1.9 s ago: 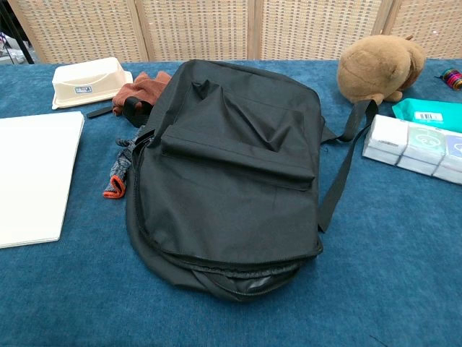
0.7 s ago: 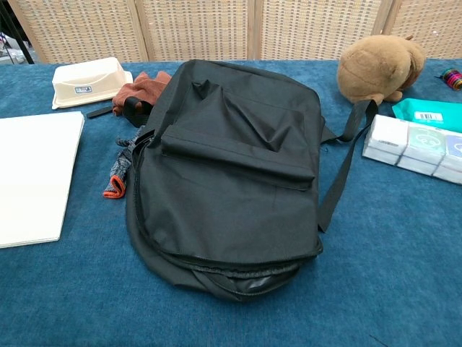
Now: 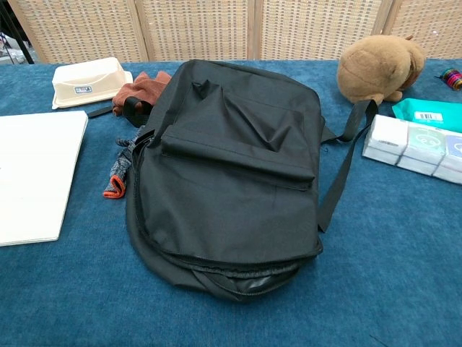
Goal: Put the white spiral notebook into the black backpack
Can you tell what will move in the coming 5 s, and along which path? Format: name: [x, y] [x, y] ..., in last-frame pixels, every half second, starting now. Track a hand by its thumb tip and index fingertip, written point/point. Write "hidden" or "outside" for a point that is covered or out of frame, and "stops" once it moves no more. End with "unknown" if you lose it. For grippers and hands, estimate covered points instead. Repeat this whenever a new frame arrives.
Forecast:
white spiral notebook: [19, 177] [44, 164] [48, 162] [52, 159] [56, 151] [55, 128] [54, 87] [51, 72] [50, 72] [49, 74] [47, 74]
left robot hand: outside outside [0, 195]/[15, 138] [0, 187]/[24, 131] [0, 176]/[14, 146] [0, 137]/[5, 119] outside outside outside outside outside
right robot hand: outside outside outside outside outside outside [461, 177]/[405, 103] [412, 220]/[337, 143] [339, 274]/[263, 198] [298, 275]/[236, 204] [290, 268]/[234, 203]

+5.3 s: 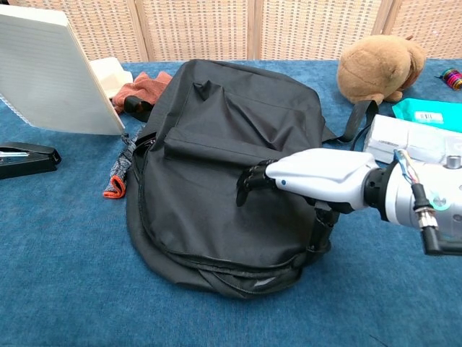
white spiral notebook: [45, 73] [43, 73] [37, 74] [33, 59] [52, 71] [106, 81] [157, 88] [183, 145] [203, 186] [222, 186] [237, 181]
black backpack: [227, 178] [226, 177] [225, 176] [226, 173] [243, 162] [250, 164] stops
left robot hand: outside outside outside outside outside [24, 21]/[40, 0] [70, 34]/[85, 15] [118, 99]/[135, 82] [139, 167]/[153, 156] [164, 194]/[175, 187] [193, 207]/[204, 198]
right robot hand: [294, 265]/[239, 205] [284, 231]/[261, 211] [276, 176]/[259, 160] [288, 103]/[277, 85] [318, 74]/[310, 59] [322, 77]/[314, 64] [320, 79]/[312, 66] [321, 76]/[314, 63] [319, 78]/[312, 64] [316, 80]/[309, 66] [315, 80]/[308, 66]

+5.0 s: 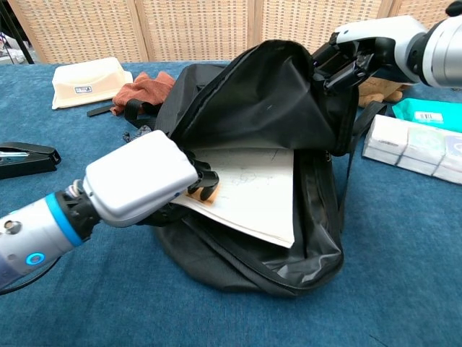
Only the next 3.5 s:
white spiral notebook: [237, 181] [248, 160] [250, 153] [249, 154] [248, 156] [223, 159] [206, 160] hidden
black backpack: [250, 168] [249, 167] [250, 162] [251, 159] [251, 154] [229, 156] [212, 163] [207, 171]
left robot hand: [193, 207]/[204, 198] [213, 192]/[222, 186] [221, 181]/[230, 175] [208, 194]/[244, 149] [170, 208]/[220, 128] [73, 148]/[122, 74] [28, 123]/[63, 25] outside
right robot hand: [315, 80]/[308, 66] [309, 83]/[301, 68] [309, 82]/[301, 67] [314, 79]/[306, 63] [326, 71]/[318, 57] [336, 83]/[330, 67] [339, 105]/[333, 87] [342, 169]/[307, 109]

